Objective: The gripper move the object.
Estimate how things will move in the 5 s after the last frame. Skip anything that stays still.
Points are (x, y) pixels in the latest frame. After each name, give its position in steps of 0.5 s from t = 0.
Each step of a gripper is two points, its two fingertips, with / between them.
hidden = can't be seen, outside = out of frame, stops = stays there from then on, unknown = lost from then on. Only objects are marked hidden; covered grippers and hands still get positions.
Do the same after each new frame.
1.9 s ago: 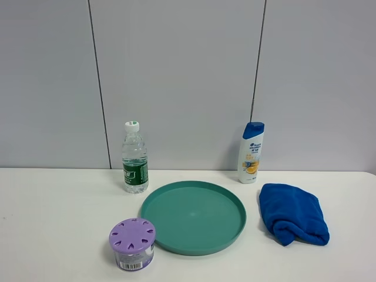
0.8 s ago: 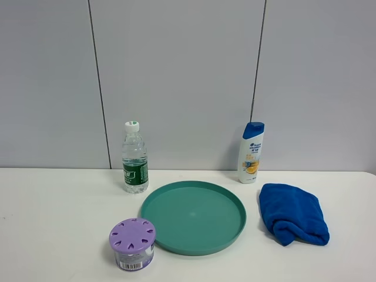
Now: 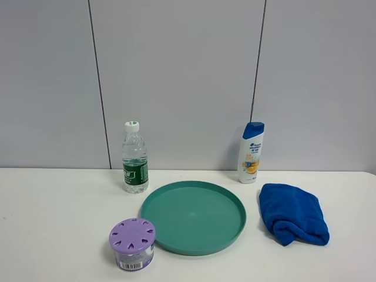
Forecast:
black robot gripper: outside outside (299, 119)/(311, 99) (268, 156)/(276, 139) (263, 161)/(269, 150) (263, 151)/(270, 145) (252, 149)/(261, 145) (243, 151)/(253, 147) (236, 154)/(246, 150) (234, 155)/(243, 151) (233, 155)/(242, 150)

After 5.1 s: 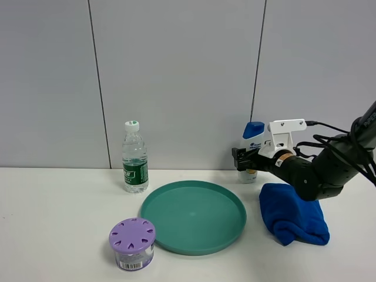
white shampoo bottle with blue cap: (251, 153) (251, 153) (251, 152) (247, 139) (243, 127) (238, 116) (192, 131) (147, 147) (101, 163) (102, 169) (108, 181)
black robot gripper: (233, 155)/(242, 150) (230, 153)/(234, 145) (231, 158)/(234, 147) (227, 144)/(229, 134) (223, 130)/(225, 120) (218, 117)/(220, 108) (168, 140)/(171, 127) (119, 162)/(122, 145) (69, 185)/(73, 163) (69, 188)/(76, 168) (75, 198)/(83, 178)

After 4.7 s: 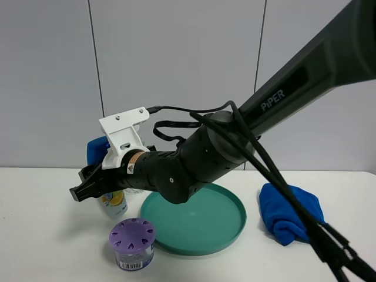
black robot gripper: (73, 194)/(82, 175) (76, 201)/(84, 181) (76, 200)/(84, 179) (75, 198)/(80, 179) (76, 191)/(79, 174) (72, 170)/(74, 154) (73, 113)/(73, 92) (155, 49)/(154, 29) outside outside outside

